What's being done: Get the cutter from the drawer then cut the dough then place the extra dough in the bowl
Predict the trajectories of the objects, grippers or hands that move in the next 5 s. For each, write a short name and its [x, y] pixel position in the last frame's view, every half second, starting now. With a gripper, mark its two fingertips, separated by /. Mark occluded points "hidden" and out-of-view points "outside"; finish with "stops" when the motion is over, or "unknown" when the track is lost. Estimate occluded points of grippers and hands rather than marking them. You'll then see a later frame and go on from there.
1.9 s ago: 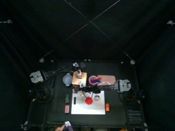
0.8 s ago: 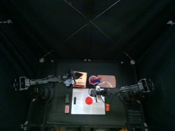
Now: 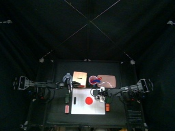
round metal cutter: [97, 97] hidden [90, 100] stops
left gripper: [80, 85]/[81, 84] [80, 86]/[80, 85] [79, 87]/[80, 85] [79, 87]/[80, 85] [79, 87]/[80, 85] [80, 88]/[80, 86] [81, 88]/[81, 87] [83, 93]/[83, 91] [84, 97]/[84, 94] [85, 102]/[86, 97] [86, 102]/[87, 97]
right gripper: [96, 99]/[97, 94] [95, 99]/[95, 95] [91, 101]/[91, 96] [89, 102]/[89, 97] [89, 102]/[88, 97] [90, 101]/[90, 97] [93, 99]/[93, 96] [95, 100]/[94, 97] [93, 101]/[92, 98] [93, 100]/[92, 97] [94, 101]/[94, 98]

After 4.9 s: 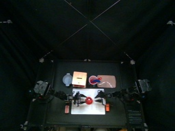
right gripper: [95, 101]/[94, 98] [92, 101]/[92, 98] [91, 100]/[90, 97] [92, 102]/[91, 98] [92, 101]/[91, 97] [92, 101]/[91, 98] [91, 101]/[91, 98] [91, 100]/[90, 99] stops

